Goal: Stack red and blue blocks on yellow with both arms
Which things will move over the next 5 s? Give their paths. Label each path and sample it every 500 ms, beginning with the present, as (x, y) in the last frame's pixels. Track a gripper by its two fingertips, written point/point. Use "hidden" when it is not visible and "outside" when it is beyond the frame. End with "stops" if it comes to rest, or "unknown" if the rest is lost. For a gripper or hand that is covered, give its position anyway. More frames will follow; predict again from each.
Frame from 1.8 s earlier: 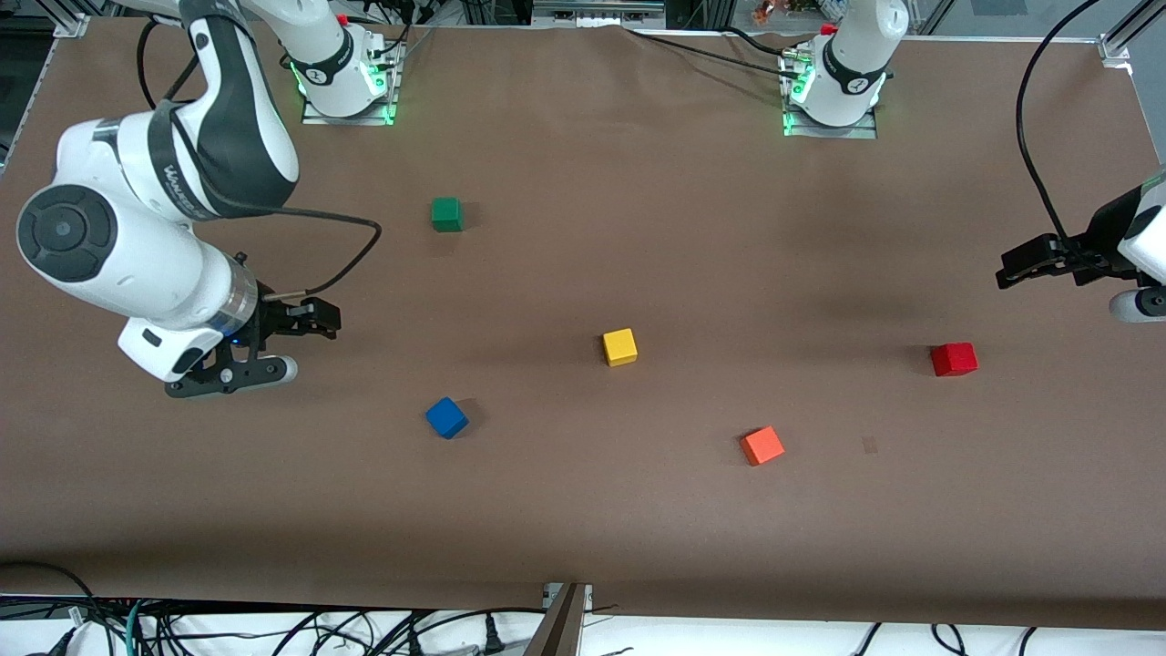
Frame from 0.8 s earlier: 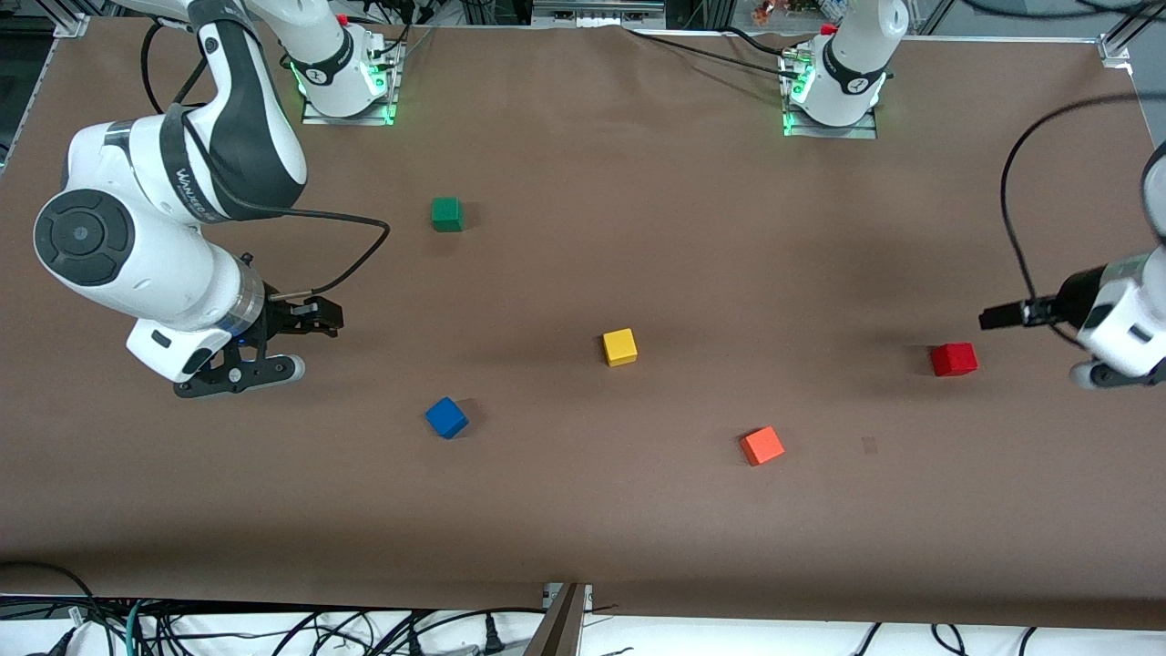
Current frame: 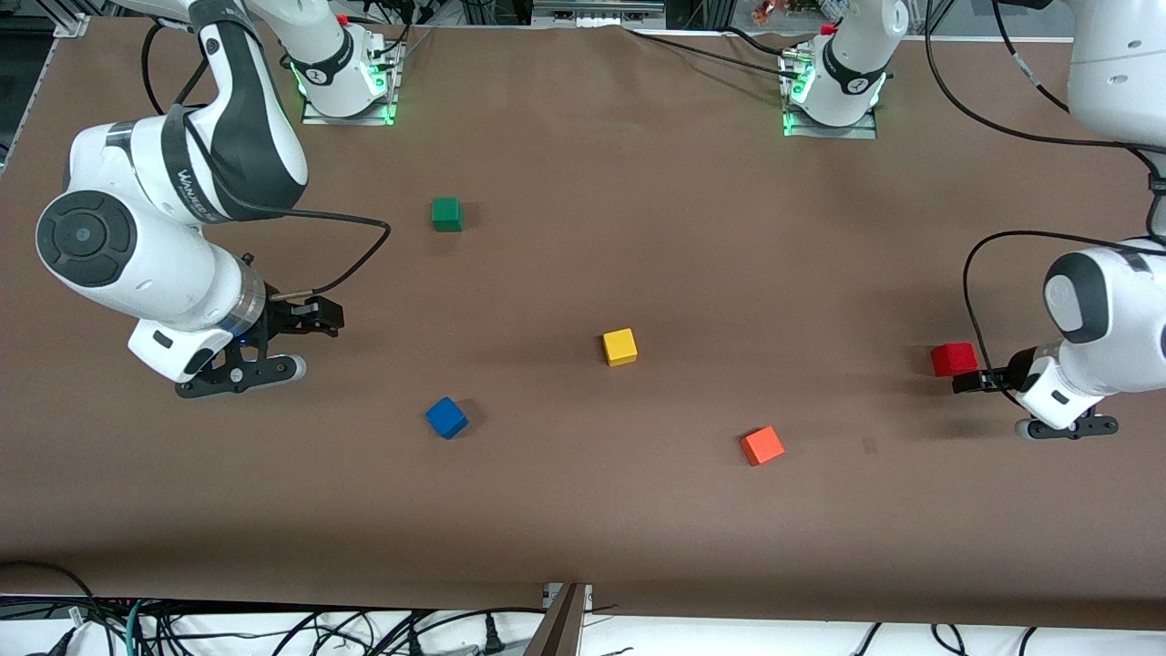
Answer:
red block: (953, 359) (953, 359) (951, 360) (915, 374) (879, 389) hidden hidden hidden hidden hidden (623, 343)
robot's left gripper: (958, 387)/(1009, 383) (952, 378)/(999, 376) (937, 363)/(983, 361) (937, 352)/(963, 351) (874, 378)/(903, 382) (713, 358)/(744, 358) (631, 334)/(660, 328) (606, 336)/(634, 328) (602, 336)/(629, 328) (603, 339)/(635, 331) (630, 370)/(682, 354)
robot's right gripper: (267, 343)/(331, 332) (267, 343)/(331, 332) (260, 348)/(323, 334) (255, 349)/(319, 335) (244, 352)/(306, 336) (240, 353)/(302, 337) (241, 354)/(302, 338) (227, 355)/(282, 337) (230, 359)/(285, 340) (243, 356)/(301, 338) (254, 364)/(314, 348)

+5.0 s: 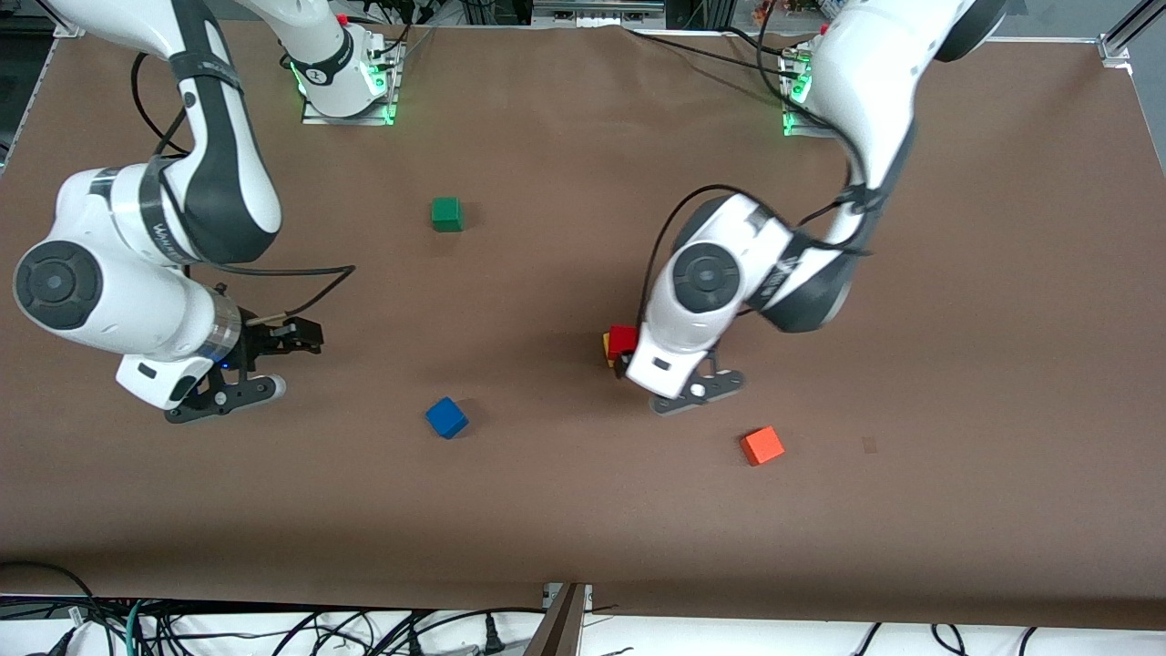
blue block: (446, 417) (446, 417) (446, 417) (448, 416) (466, 403) (531, 362) (597, 333) (619, 333) stops
robot's left gripper: (632, 371)/(684, 355) (791, 392)/(854, 372) (948, 373)/(1020, 358) (991, 316)/(1067, 308) (996, 277)/(1065, 267) stops
robot's right gripper: (255, 365)/(315, 349) (326, 392)/(383, 385) (392, 410)/(437, 428) (424, 406)/(463, 429) (445, 409)/(469, 422) (513, 351)/(544, 354) (588, 324)/(620, 321) (602, 328)/(633, 324) (607, 339)/(638, 334) (592, 337)/(643, 329) (532, 335)/(592, 331)

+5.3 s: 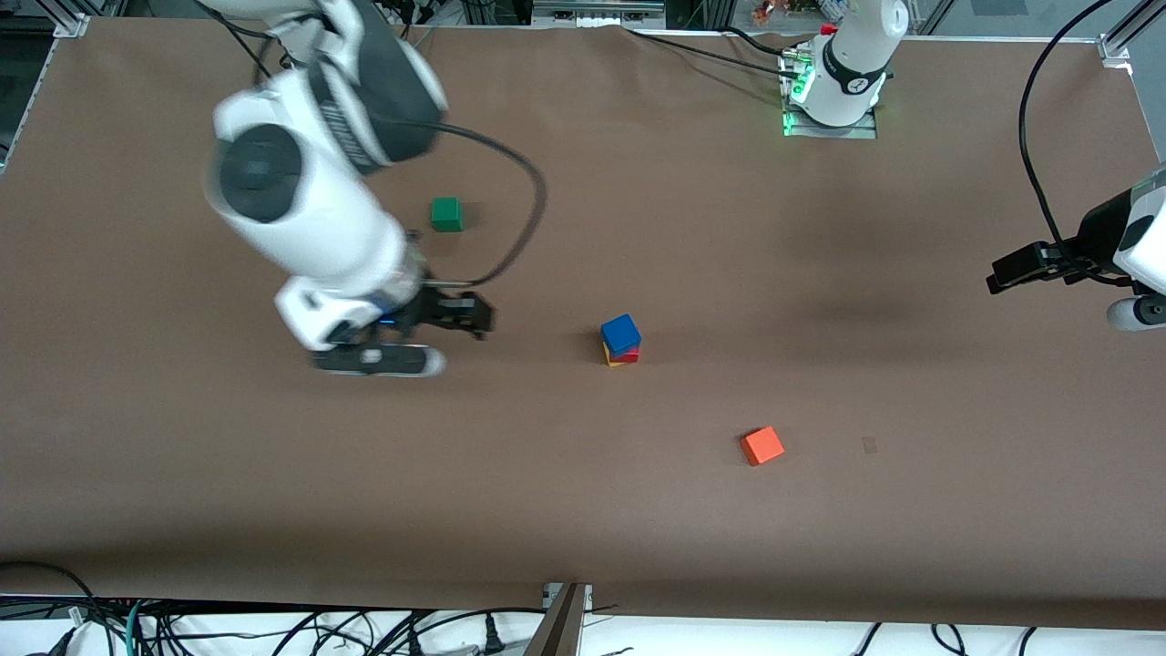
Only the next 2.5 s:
robot's right gripper: (415, 332)/(480, 334) (278, 291)/(344, 298) (219, 248)/(284, 257) (209, 242)/(275, 253) (184, 251)/(250, 260) (184, 251)/(250, 260)

